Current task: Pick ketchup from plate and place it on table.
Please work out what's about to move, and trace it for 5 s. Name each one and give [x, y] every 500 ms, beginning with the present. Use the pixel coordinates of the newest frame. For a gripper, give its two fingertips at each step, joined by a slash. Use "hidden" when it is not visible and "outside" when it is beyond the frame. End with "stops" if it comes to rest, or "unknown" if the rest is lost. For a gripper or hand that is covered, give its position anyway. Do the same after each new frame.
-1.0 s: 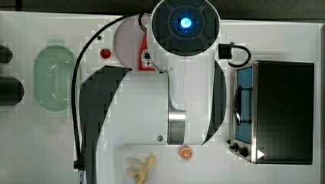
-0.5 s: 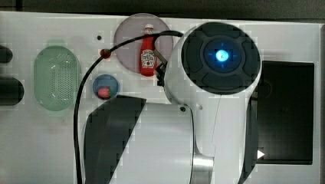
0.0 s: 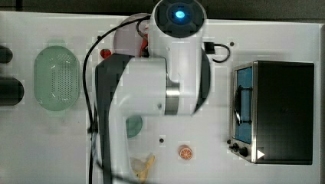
gripper: [177, 81]/[154, 62] [164, 74]/[142, 65] [165, 61]/[143, 59] [163, 54]/[142, 52] [161, 52]/[142, 51] [158, 47]/[144, 46] [159, 58]/[145, 57] [168, 39]/[150, 37] [193, 64]/[173, 60] [189, 100]/[173, 96] [179, 111]/[164, 106]

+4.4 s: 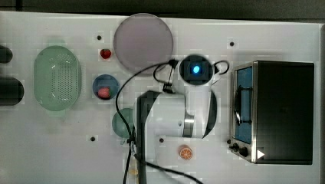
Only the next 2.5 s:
gripper: [192, 97]/[176, 93] [180, 110]/[166, 106] [183, 107]/[162, 101] [187, 80]/[166, 69] [189, 61]/[165, 41] [190, 65]/[163, 41]

